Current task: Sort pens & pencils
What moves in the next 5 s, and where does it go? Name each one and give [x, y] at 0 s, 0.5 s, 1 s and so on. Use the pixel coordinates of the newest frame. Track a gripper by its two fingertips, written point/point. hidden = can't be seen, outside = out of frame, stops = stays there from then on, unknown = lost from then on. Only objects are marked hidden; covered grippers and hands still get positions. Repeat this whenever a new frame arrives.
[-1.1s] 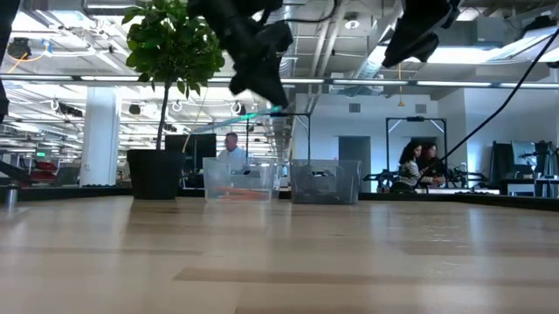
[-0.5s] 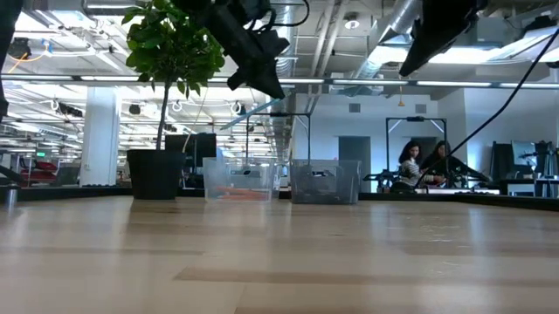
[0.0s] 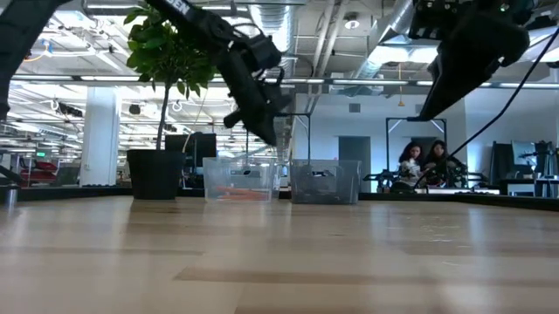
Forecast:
light blue pen: [245, 155] [231, 166] [228, 183] [227, 189] stops
robot's left gripper: [274, 140]/[274, 140] [258, 157]/[258, 157] [257, 160]/[260, 160] [276, 50]/[279, 48] [196, 14]/[197, 10] [149, 56]/[147, 53] [138, 66]/[135, 63] [135, 70]/[131, 67] stops
robot's right gripper: [423, 118]/[421, 119] [420, 117]/[418, 118] [420, 116]/[418, 118] [398, 67]/[399, 69] [418, 29]/[417, 34] [442, 52]/[440, 57] [445, 60]/[443, 65] [442, 86]/[440, 91] stops

